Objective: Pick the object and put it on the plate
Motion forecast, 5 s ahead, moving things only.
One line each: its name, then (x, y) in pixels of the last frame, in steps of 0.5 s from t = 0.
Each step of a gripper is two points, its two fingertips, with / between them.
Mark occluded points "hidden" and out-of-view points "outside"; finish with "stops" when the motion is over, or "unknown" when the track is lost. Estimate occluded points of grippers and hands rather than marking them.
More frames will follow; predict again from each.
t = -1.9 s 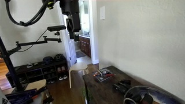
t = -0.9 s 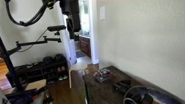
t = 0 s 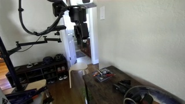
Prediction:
gripper: (85, 47)/(80, 45) (95, 56)/(89, 52) (97, 59)/(92, 55) (97, 60)/(92, 55) (103, 64)/(98, 59) (111, 69)/(107, 63) (116, 72)/(112, 66) (116, 72)/(112, 66) (118, 76)/(113, 70) (124, 79)/(119, 73) (128, 80)/(122, 74)

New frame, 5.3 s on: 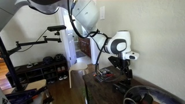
small black object: (125, 83) (125, 83) (126, 81) (127, 78) (129, 72) (133, 73) (140, 80) (143, 88) (146, 95) hidden hidden
gripper: (129, 82)/(123, 75) (129, 84)/(124, 78) (128, 84)/(125, 81) (131, 80)/(128, 76) (132, 73)/(129, 70) (137, 75)/(134, 71) (146, 83)/(142, 78) (148, 91)/(143, 85) (151, 99)/(146, 93) outside/(150, 97) outside/(149, 94)

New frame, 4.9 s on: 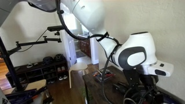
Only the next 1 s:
gripper: outside/(150, 95) (151, 97)/(142, 86) (137, 82)/(130, 73)

